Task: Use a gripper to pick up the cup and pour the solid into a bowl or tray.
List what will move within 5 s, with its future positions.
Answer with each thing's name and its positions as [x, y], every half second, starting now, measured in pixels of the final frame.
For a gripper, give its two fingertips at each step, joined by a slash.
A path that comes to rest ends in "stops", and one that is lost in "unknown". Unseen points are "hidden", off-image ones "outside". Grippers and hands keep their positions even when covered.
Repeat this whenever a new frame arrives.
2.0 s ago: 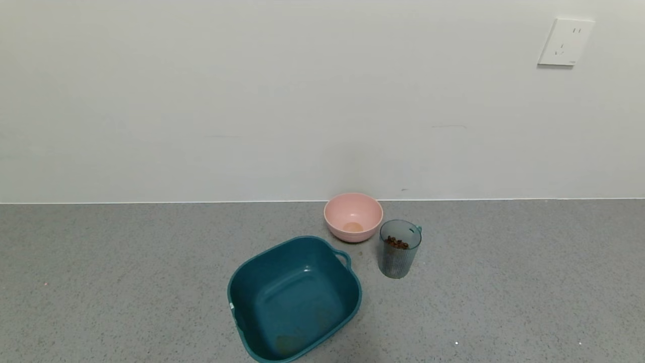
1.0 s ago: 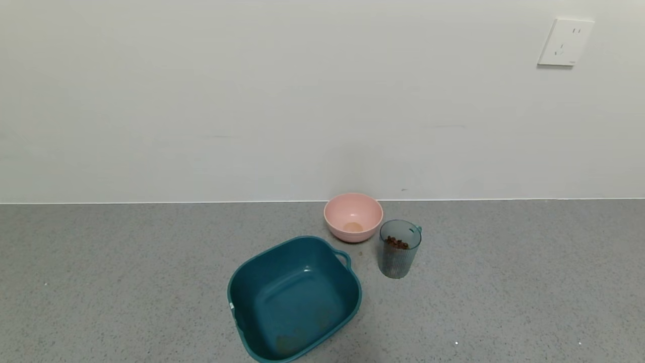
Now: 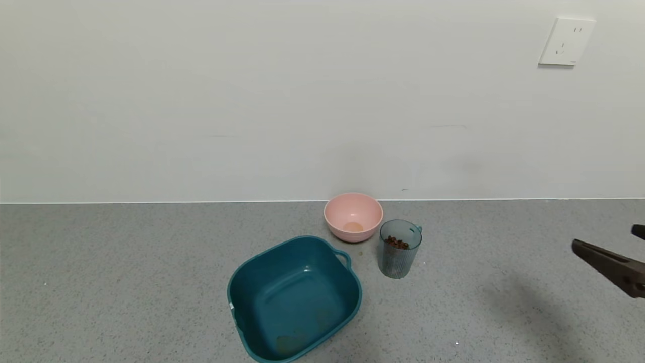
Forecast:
robot's right gripper: [570, 244]/[628, 229] [464, 259]/[510, 243] [412, 268]/[453, 253] [396, 275]/[435, 261] [390, 269]/[429, 258] [382, 260]/[422, 252] [377, 254]/[417, 249] [375, 255]/[415, 250] [375, 251]/[414, 247] stops

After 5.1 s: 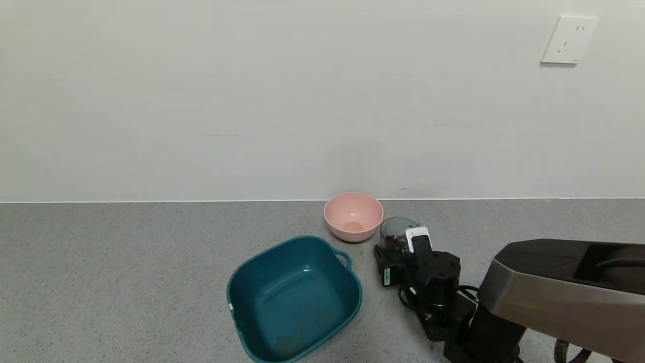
translucent blue cup: [398, 246] [401, 239] [400, 233] [392, 229] [380, 227] [368, 227] [358, 231] [351, 236] [345, 242] [342, 247] [342, 250]
brown coffee beans: [395, 252] [399, 245] [399, 241] hidden hidden hidden hidden [351, 249] [345, 254] [338, 259] [333, 266]
robot's right gripper: [379, 247]/[410, 242] [383, 244]/[414, 233] [386, 246]/[415, 226] [382, 244]/[406, 215] [373, 240]/[394, 207] [367, 242]/[381, 207] [361, 243]/[368, 206] [358, 247]/[358, 209] [356, 252]/[351, 215] [352, 257]/[344, 221] [352, 258]/[341, 222]

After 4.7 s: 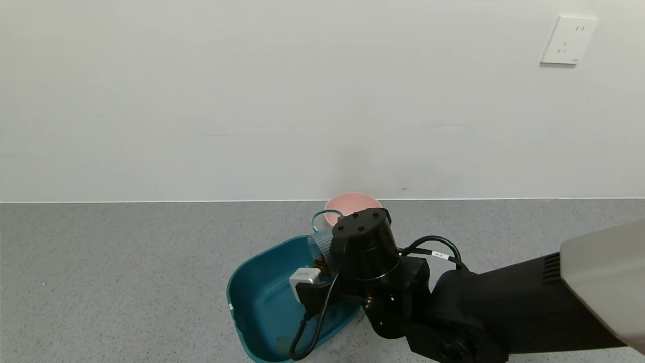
brown coffee beans: [336, 261] [331, 269] [328, 277] [321, 290] [311, 306] [311, 306] [311, 307] [310, 308] [309, 309] [308, 312] [307, 315]
robot's right gripper: [352, 255]/[342, 219] [352, 259]/[341, 224] [357, 262]/[343, 228] [359, 263]/[345, 229] [360, 264]/[346, 230] [361, 264]/[346, 230] [363, 262]/[347, 229] [365, 260]/[349, 227] [365, 258]/[348, 225] [364, 260]/[349, 225] [358, 269]/[350, 233]

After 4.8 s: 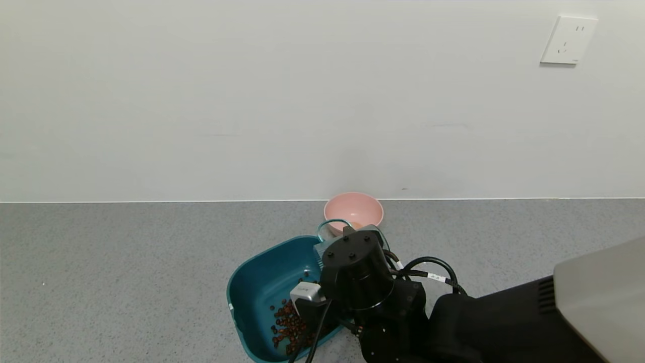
translucent blue cup: [348, 254] [347, 247] [348, 236] [362, 211] [385, 213] [407, 214] [426, 223] [442, 234] [453, 241] [455, 225] [448, 220]
robot's right gripper: [360, 265]/[349, 230] [358, 269]/[354, 231] [351, 247]/[359, 209] [362, 223]/[381, 189] [384, 215]/[410, 187] [399, 226]/[430, 201] [407, 236]/[440, 215] [424, 245]/[458, 228] [434, 249]/[467, 235] [433, 231]/[466, 221] [426, 218]/[458, 212]

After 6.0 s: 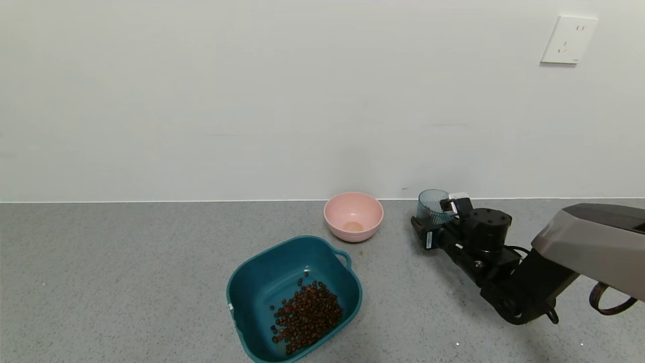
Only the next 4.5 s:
robot's right gripper: [415, 218]/[443, 214] [410, 222]/[437, 218] [407, 222]/[437, 218] [406, 226]/[439, 220] [416, 235]/[451, 228] [432, 235]/[471, 225] [479, 241]/[526, 223] [586, 277]/[637, 251] outside outside

